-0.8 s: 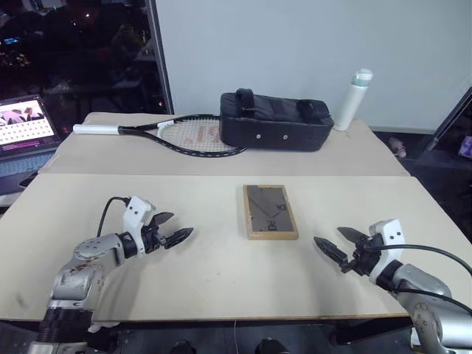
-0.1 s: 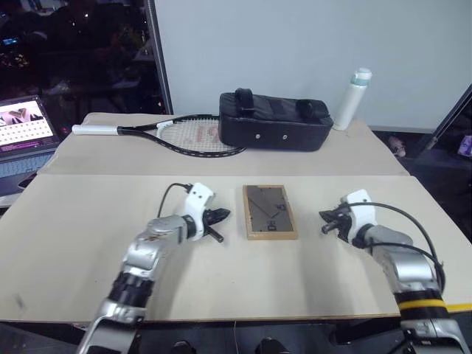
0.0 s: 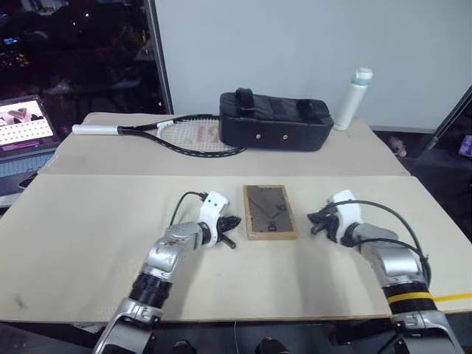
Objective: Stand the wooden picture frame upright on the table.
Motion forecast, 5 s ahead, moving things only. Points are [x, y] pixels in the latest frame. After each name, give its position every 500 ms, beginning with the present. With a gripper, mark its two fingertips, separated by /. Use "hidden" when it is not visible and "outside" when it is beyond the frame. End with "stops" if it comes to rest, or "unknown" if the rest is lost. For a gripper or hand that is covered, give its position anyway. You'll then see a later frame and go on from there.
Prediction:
wooden picture frame: [270, 212] [238, 223] [207, 235] [204, 236] [208, 232] [209, 226] [209, 203] [220, 194] [222, 192] [229, 189] [239, 187]
left gripper: [241, 220]/[240, 218] [197, 233]/[195, 231] [153, 247]/[151, 245] [161, 253]/[159, 253] [202, 244]/[193, 257] [209, 240]/[199, 253] [204, 225]/[199, 232] [213, 218]/[209, 223] [213, 215]/[209, 220] [219, 210]/[215, 217] [230, 205]/[226, 215]
right gripper: [307, 216]/[309, 214] [273, 228]/[275, 226] [240, 241]/[242, 239] [244, 242]/[245, 240] [237, 245]/[239, 242] [236, 246]/[238, 243] [249, 216]/[253, 210] [234, 201]/[242, 187] [249, 203]/[258, 183] [271, 200]/[282, 173] [266, 195]/[275, 163]

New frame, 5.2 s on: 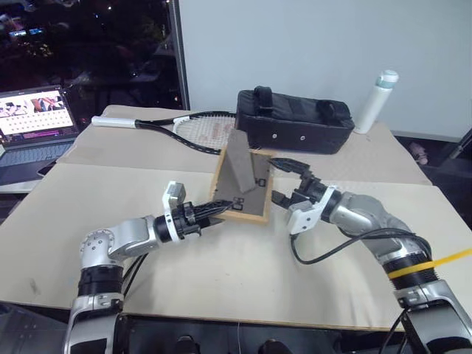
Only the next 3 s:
wooden picture frame: [242, 185] [254, 191] [254, 199] [259, 188] [262, 185] [259, 197] [259, 197]
left gripper: [233, 203]/[229, 214] [242, 211]/[237, 223] [217, 209]/[209, 219] [212, 213]/[198, 206] [205, 217]/[186, 195] [210, 211]/[192, 190] [197, 223]/[178, 206]
right gripper: [261, 191]/[268, 160] [272, 183]/[271, 158] [274, 185]/[271, 172] [265, 197]/[266, 189] [254, 212]/[260, 209] [246, 232]/[257, 220] [288, 254]/[296, 237]

